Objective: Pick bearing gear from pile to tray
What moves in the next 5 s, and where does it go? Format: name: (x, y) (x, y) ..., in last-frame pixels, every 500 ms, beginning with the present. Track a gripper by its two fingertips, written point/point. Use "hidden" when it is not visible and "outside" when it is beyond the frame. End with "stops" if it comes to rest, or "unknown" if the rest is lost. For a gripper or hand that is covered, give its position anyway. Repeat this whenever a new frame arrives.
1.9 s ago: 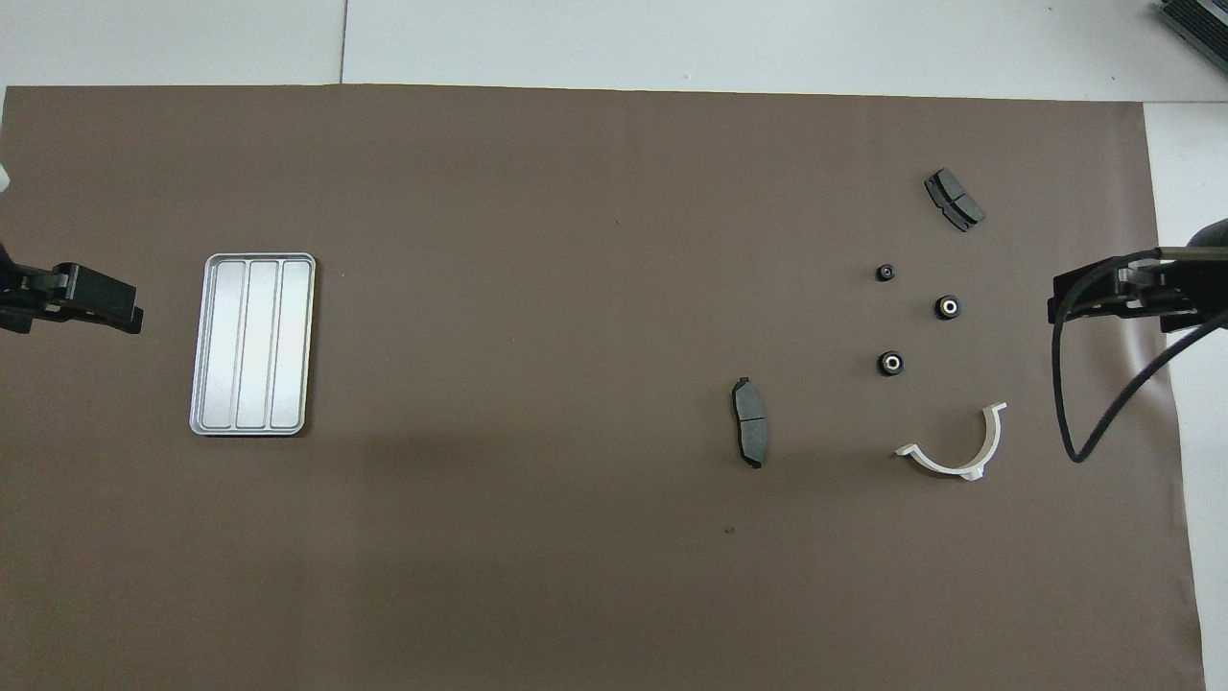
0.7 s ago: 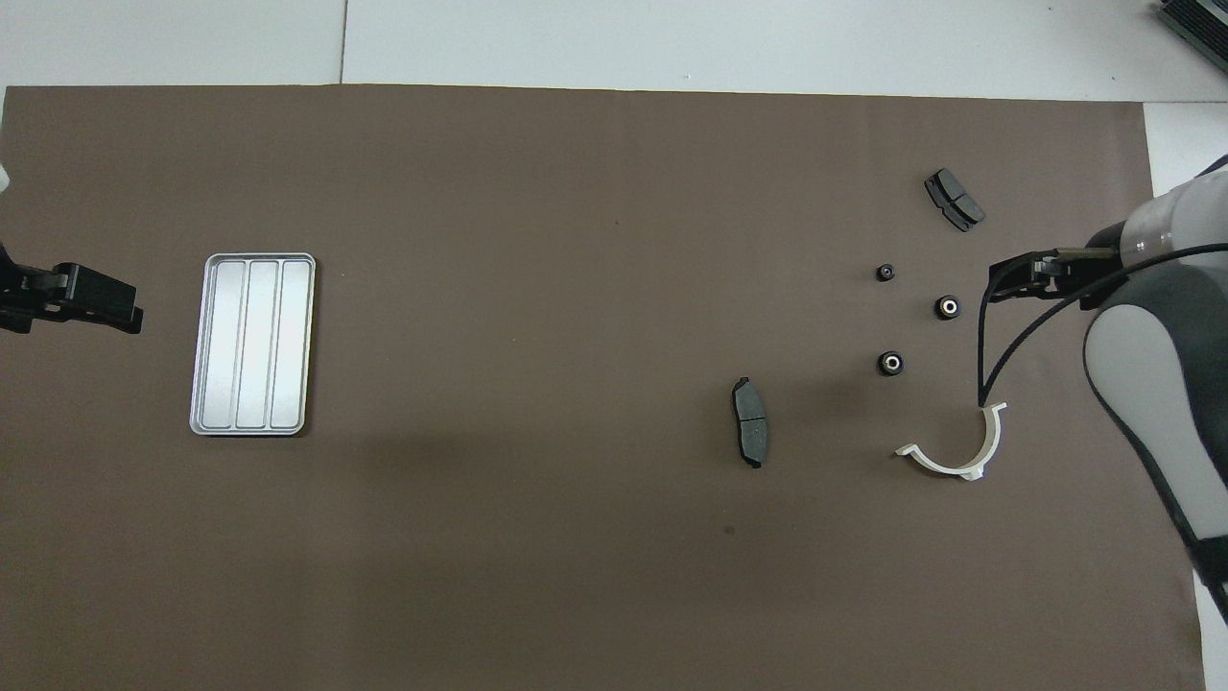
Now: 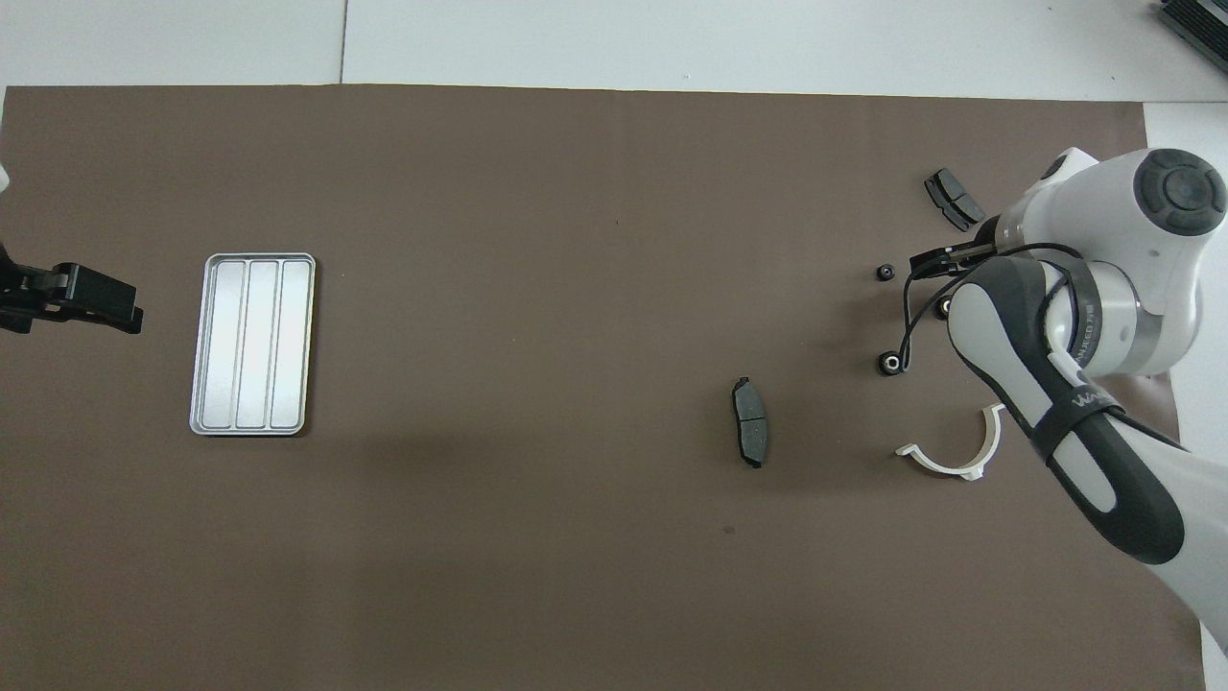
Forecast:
black bearing gear: (946, 307) hidden (946, 307) (946, 307) hidden hidden hidden hidden hidden hidden (543, 336)
robot's left gripper: (129, 320)/(24, 321) (129, 320)/(24, 321) (129, 320)/(24, 321) (129, 320)/(24, 321) (134, 309)/(27, 307) (132, 307)/(24, 305) (128, 308)/(20, 307) (128, 308)/(20, 307) (125, 308)/(16, 307) (213, 304)/(111, 294) (386, 282)/(304, 270)
robot's right gripper: (987, 259)/(919, 270) (987, 294)/(925, 310) (974, 294)/(930, 305) (965, 300)/(926, 309) (953, 302)/(931, 307) (937, 274)/(911, 276) (713, 280)/(686, 277) (560, 334)/(536, 330) (568, 340)/(528, 332) (697, 282)/(627, 267) (883, 274)/(812, 282)

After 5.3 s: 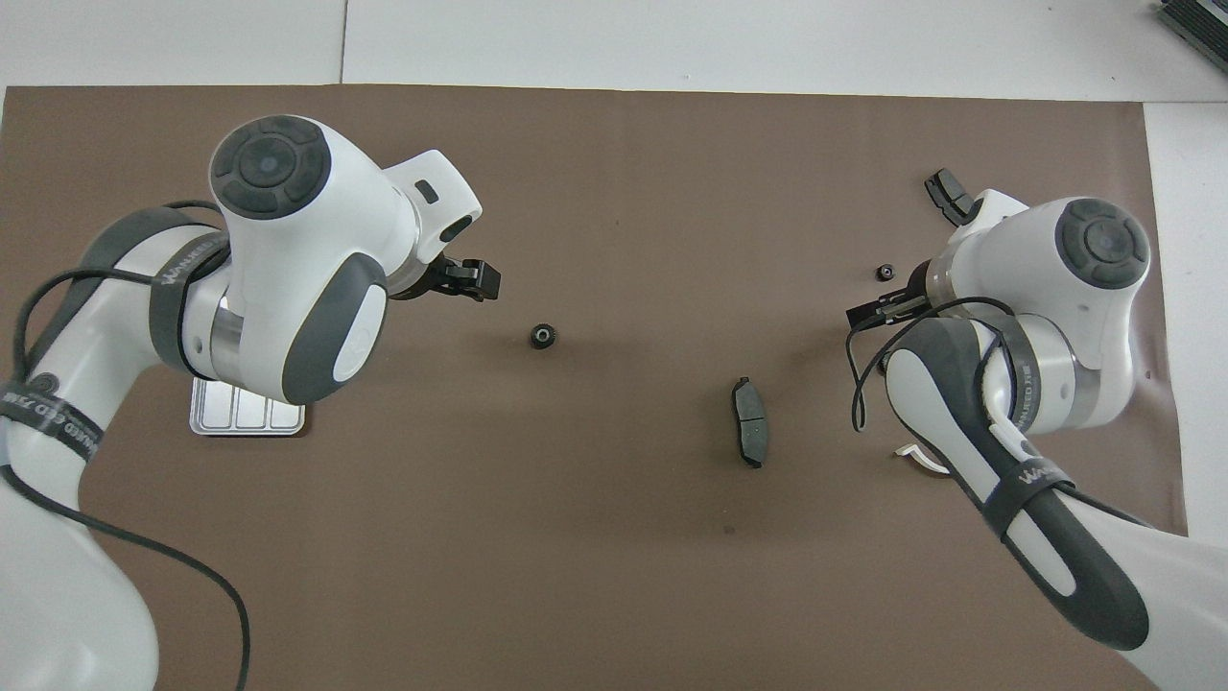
black bearing gear: (543, 336) (543, 336) hidden hidden hidden hidden hidden hidden hidden (248, 395) (248, 395)
black bearing gear: (890, 363) (890, 363) (890, 363) (890, 363) hidden hidden hidden hidden hidden (545, 342) (545, 342)
robot's left gripper: (477, 288)/(401, 278) (549, 300)/(480, 292) (565, 317)/(500, 308) (574, 332)/(511, 325) (565, 336)/(524, 331) (549, 325)/(526, 323) (428, 303)/(400, 303) (269, 318)/(242, 317) (256, 364)/(230, 365) (254, 390)/(225, 392) (252, 356)/(178, 359)
robot's right gripper: (922, 297)/(858, 318) (914, 344)/(857, 369) (918, 352)/(873, 372) (909, 359)/(880, 371) (904, 354)/(883, 363) (932, 311)/(908, 318) (794, 293)/(767, 294) (616, 301)/(590, 296) (550, 347)/(527, 342) (584, 335)/(523, 321) (801, 247)/(729, 226)

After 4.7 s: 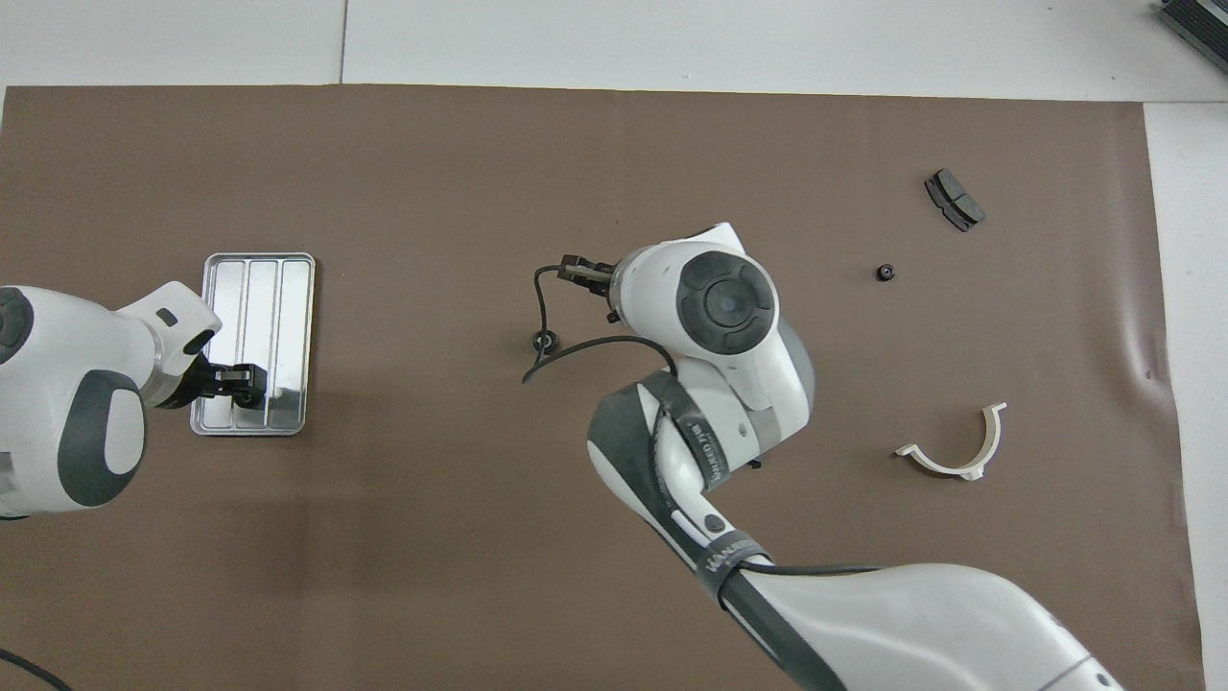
black bearing gear: (545, 342) (545, 342) (545, 342) (545, 342) hidden hidden hidden hidden hidden hidden (271, 330)
robot's left gripper: (255, 385)/(214, 388) (267, 335)/(192, 334) (410, 321)/(335, 303) (517, 328)/(450, 308) (581, 346)/(520, 324) (580, 352)/(523, 332) (547, 330)/(525, 322) (440, 303)/(415, 296) (278, 300)/(251, 296) (269, 320)/(243, 318) (292, 324)/(236, 320)
robot's right gripper: (647, 299)/(580, 276) (885, 228)/(811, 221) (936, 247)/(869, 259) (921, 257)/(860, 270) (906, 272)/(862, 283) (899, 268)/(868, 276) (896, 263)/(867, 271) (888, 265)/(874, 269) (866, 246)/(849, 247) (654, 270)/(637, 267) (553, 323)/(537, 320)

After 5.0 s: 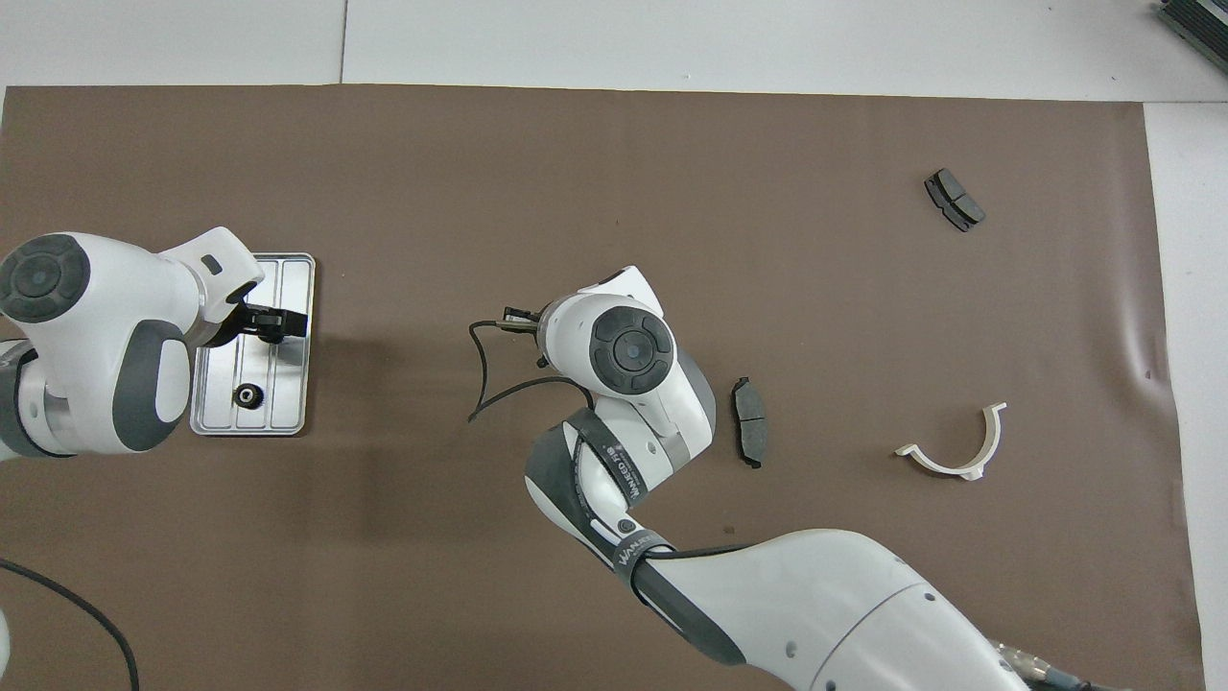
robot's left gripper: (294, 324)/(232, 319) (266, 302)/(188, 294) (229, 304)/(136, 292) (209, 327)/(109, 314) (207, 328)/(106, 315) (237, 334)/(138, 318) (222, 329)/(122, 312) (331, 310)/(245, 287) (492, 305)/(420, 282) (570, 316)/(505, 294) (580, 338)/(519, 314)
robot's right gripper: (553, 325)/(537, 322) (613, 303)/(551, 288) (837, 221)/(767, 207) (982, 220)/(907, 204) (1078, 254)/(991, 236) (1157, 301)/(1056, 289) (1157, 308)/(1057, 296) (1158, 307)/(1054, 302) (1168, 310)/(1063, 301) (1198, 342)/(1088, 330) (1196, 344)/(1087, 332)

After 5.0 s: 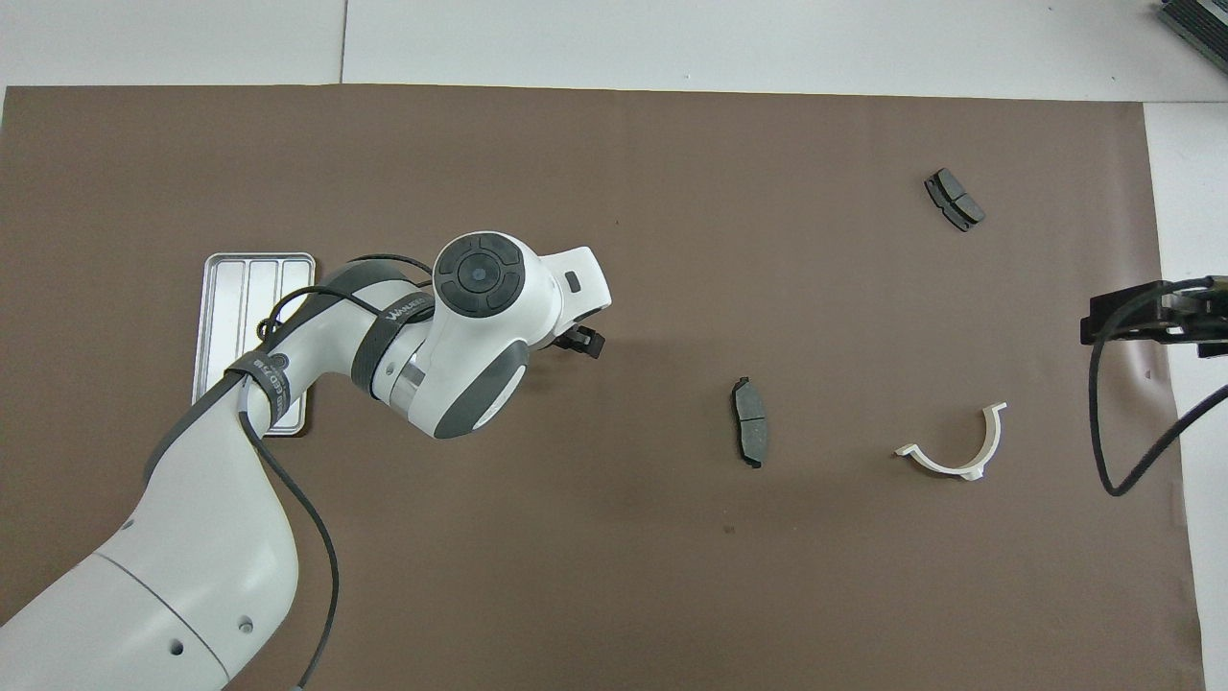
robot's left gripper: (579, 339)/(518, 315) (574, 347)/(517, 321) (549, 334)/(534, 326) (525, 321)/(509, 313) (425, 312)/(407, 306) (296, 303)/(277, 299) (229, 312)/(211, 309) (239, 318)/(222, 315) (261, 320)/(211, 314) (236, 313)/(158, 306) (177, 336)/(85, 334)

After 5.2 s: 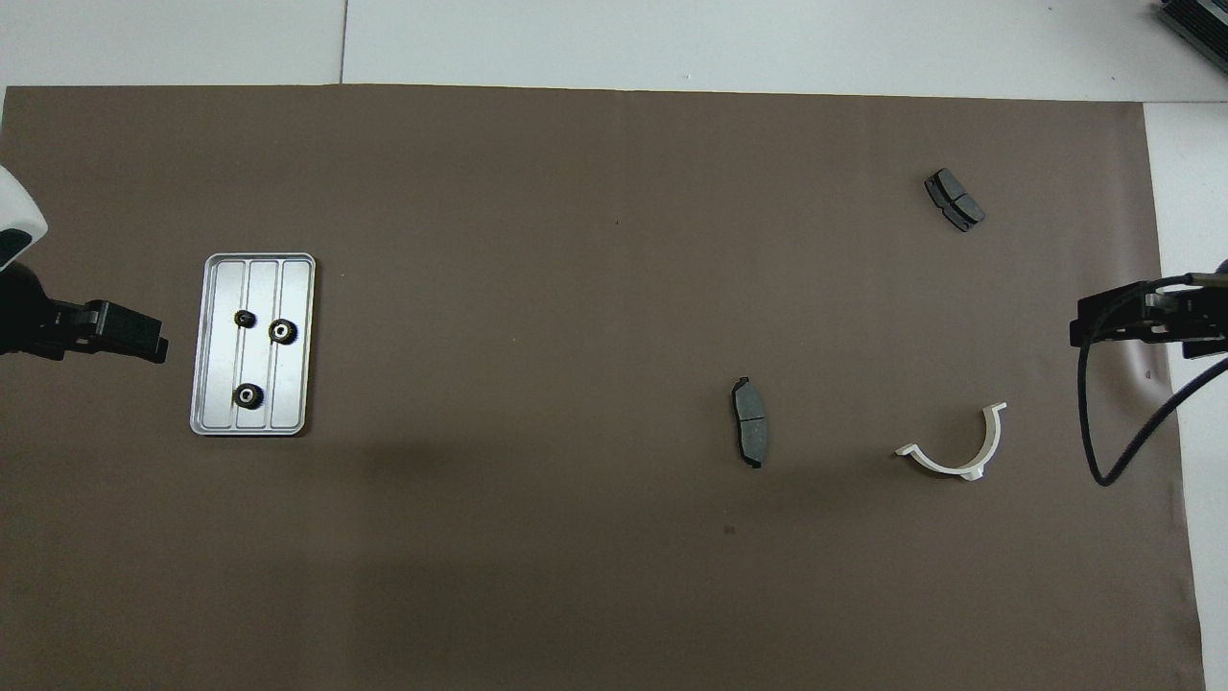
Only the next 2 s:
robot's left gripper: (155, 349)/(58, 348) (117, 347)/(13, 349) stops

